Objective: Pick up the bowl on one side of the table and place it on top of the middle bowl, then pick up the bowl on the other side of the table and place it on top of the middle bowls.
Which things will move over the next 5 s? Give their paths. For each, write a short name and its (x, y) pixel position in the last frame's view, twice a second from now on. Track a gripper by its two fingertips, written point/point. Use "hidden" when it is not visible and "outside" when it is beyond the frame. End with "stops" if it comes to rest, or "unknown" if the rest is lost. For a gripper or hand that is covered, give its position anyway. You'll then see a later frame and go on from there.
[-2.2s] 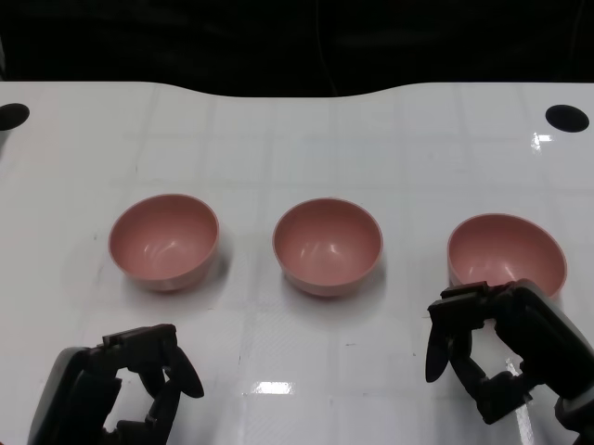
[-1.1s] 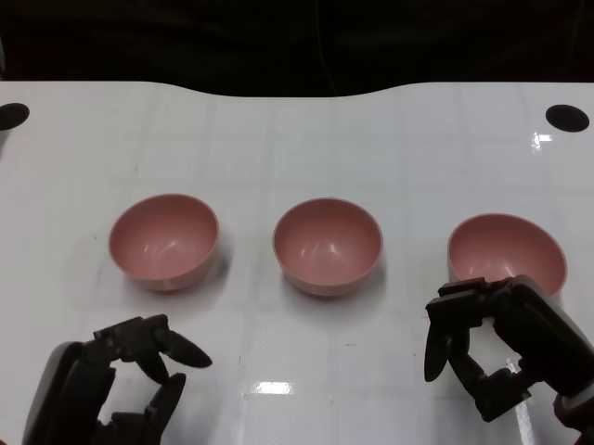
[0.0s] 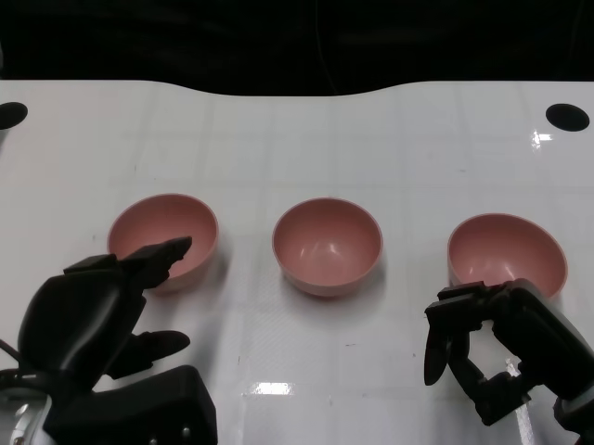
pink bowl: (164, 242) (164, 242) (164, 242) (164, 242) (150, 240) (152, 222) (201, 166) (284, 184) (334, 220) (329, 243) (329, 243)
left gripper: (189, 340)/(191, 240) (189, 326)/(189, 237) (189, 312)/(187, 233) (188, 298)/(186, 230) (174, 286)/(187, 245) (186, 275)/(193, 232) (225, 235)/(238, 190) (291, 250)/(311, 204) (327, 275)/(357, 228) (324, 291)/(359, 224) (324, 291)/(355, 181)

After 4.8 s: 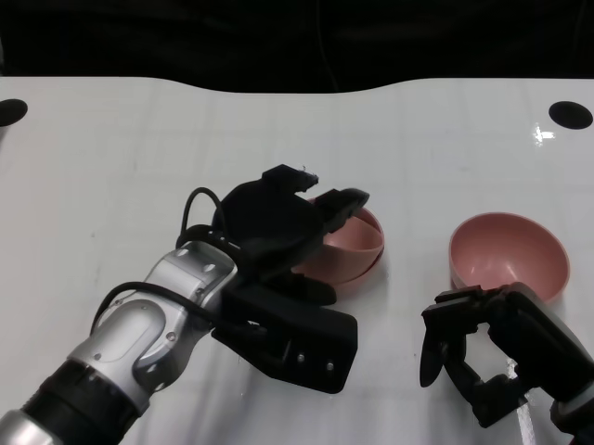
pink bowl: (507, 261) (507, 261) (507, 261) (507, 261) (507, 261) (507, 261) (509, 261) (515, 261) (512, 241) (502, 209) (465, 179)
left gripper: (335, 296)/(368, 196) (301, 306)/(332, 185) (262, 349)/(293, 230) (232, 375)/(262, 289) (200, 371)/(232, 328) (168, 368)/(201, 366) (159, 365)/(191, 383) (165, 363)/(196, 382) (168, 363)/(199, 383) (170, 365)/(200, 384) (171, 366)/(201, 385)
right gripper: (446, 356)/(424, 386) (446, 355)/(423, 384) (445, 354)/(423, 384) (450, 347)/(425, 363) (460, 330)/(431, 311) (471, 313)/(437, 260) (491, 308)/(456, 241) (504, 299)/(478, 256) (501, 283)/(477, 249) (488, 263)/(461, 228) (450, 241)/(422, 203)

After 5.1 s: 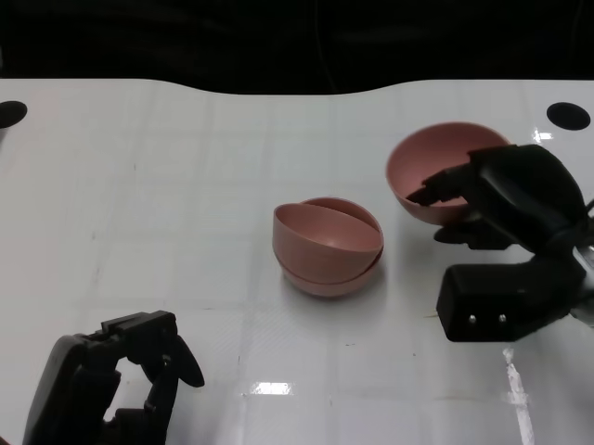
pink bowl: (449, 173) (378, 175) (348, 193) (337, 215) (340, 228) stops
pink bowl: (328, 247) (328, 247) (328, 247) (328, 247) (337, 251) stops
right gripper: (434, 236)/(407, 197) (379, 237)/(361, 208) (351, 247)/(327, 212) (337, 254)/(300, 206) (346, 254)/(303, 189) (361, 267)/(317, 190) (377, 283)/(330, 196) (396, 314)/(351, 220) (413, 343)/(373, 267) (431, 336)/(398, 335) (453, 340)/(427, 358)

